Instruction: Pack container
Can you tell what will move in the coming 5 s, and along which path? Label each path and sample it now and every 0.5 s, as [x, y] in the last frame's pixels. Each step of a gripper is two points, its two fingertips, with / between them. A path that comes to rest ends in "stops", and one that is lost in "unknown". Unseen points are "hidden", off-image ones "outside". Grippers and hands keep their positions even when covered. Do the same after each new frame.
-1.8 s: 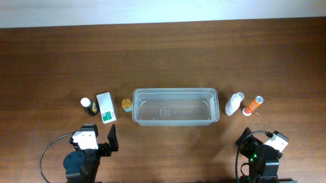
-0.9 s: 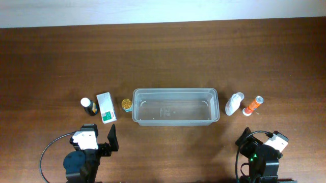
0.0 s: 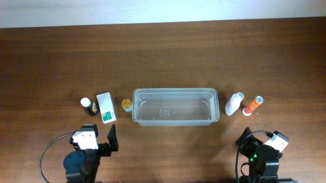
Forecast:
white plastic bottle: [234, 104] [234, 104] [234, 104] [234, 104] [234, 104] [234, 104] [236, 103] [233, 96] [219, 92] [205, 101] [205, 102]
robot's right gripper: [247, 129]/[269, 143] [245, 109]/[266, 117] [253, 81]/[286, 88] [235, 86]/[255, 90] [228, 93]/[245, 97] [231, 96]/[244, 99] [234, 98]/[240, 100] [240, 91]/[243, 92] [218, 90]/[221, 90] [201, 100]/[203, 100] [201, 102]/[203, 102]

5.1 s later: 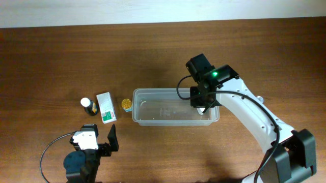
orange tube: [253, 106] hidden [253, 106] [253, 106] [253, 106] [253, 107] [253, 109] [252, 109] [237, 105] [223, 103] [215, 104]
robot's right gripper: [201, 102]/[204, 102] [202, 93]/[219, 94] [263, 94]/[282, 104] [256, 97]/[270, 104] [253, 100]/[265, 105] [252, 99]/[262, 104] [254, 99]/[258, 101] [259, 100]/[262, 101] [249, 99]/[252, 99] [223, 101]/[226, 102] [218, 96]/[221, 96]

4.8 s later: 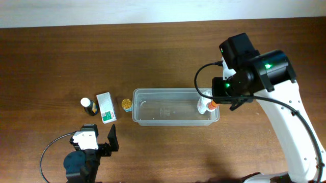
orange tube: [216, 102] [213, 107] [210, 111] [207, 112] stops
robot's left gripper: [88, 126]/[113, 126] [88, 126]/[113, 126] [88, 126]/[113, 126] [88, 126]/[113, 126] [88, 126]/[113, 126] [88, 126]/[113, 126] [81, 117]/[109, 117] [61, 105]/[91, 99] [75, 103]/[100, 97] [79, 105]/[96, 101] [82, 102]/[92, 100]
robot's right gripper: [218, 97]/[221, 97] [216, 101]/[219, 101] [210, 106]/[213, 106] [208, 108]/[211, 108] [202, 103]/[223, 103] [252, 83]/[278, 97] [264, 83]/[288, 100] stops

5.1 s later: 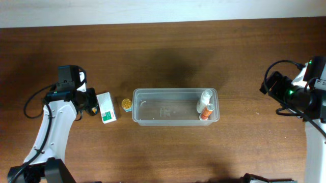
dark bottle with white cap: [89, 106] [89, 106] [105, 95] [122, 85] [138, 74] [176, 98] [189, 101] stops
robot's left gripper: [82, 102]/[92, 100] [82, 103]/[93, 101] [84, 104]/[91, 102] [81, 94]/[87, 92] [129, 69]/[136, 69] [172, 90]/[179, 91] [185, 94]/[191, 96] [184, 93]/[194, 97] [178, 86]/[191, 90] [111, 78]/[128, 77] [115, 100]/[130, 98]

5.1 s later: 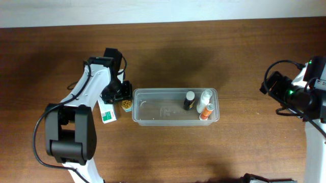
small jar with gold lid: [127, 105] [125, 106] [122, 93] [131, 89] [154, 100] [178, 110] [187, 114] [187, 113] [187, 114] [191, 116] [191, 116]
robot's left gripper: [117, 103]/[131, 100] [122, 105]/[130, 104] [118, 99]/[127, 98] [140, 86]/[150, 87] [178, 103]/[187, 106] [185, 109]/[194, 113] [186, 108]/[195, 112] [185, 108]/[194, 111] [185, 108]/[193, 112] [185, 107]/[194, 111] [169, 99]/[183, 102]

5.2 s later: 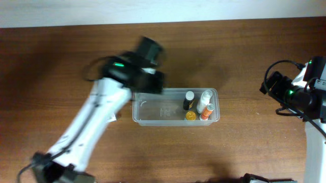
white and green box: [106, 108] [106, 108] [106, 108] [106, 108] [105, 107] [110, 103] [146, 84] [155, 106] [159, 109] [161, 108] [163, 107]
robot's left gripper: [139, 84]/[160, 85] [98, 103]/[117, 98] [95, 106]/[111, 103] [93, 105]/[110, 102] [100, 111]/[112, 107] [100, 101]/[109, 100] [145, 79]/[151, 86] [158, 93]/[160, 104] [155, 95]/[157, 107] [116, 65]/[138, 82] [87, 83]/[114, 93]

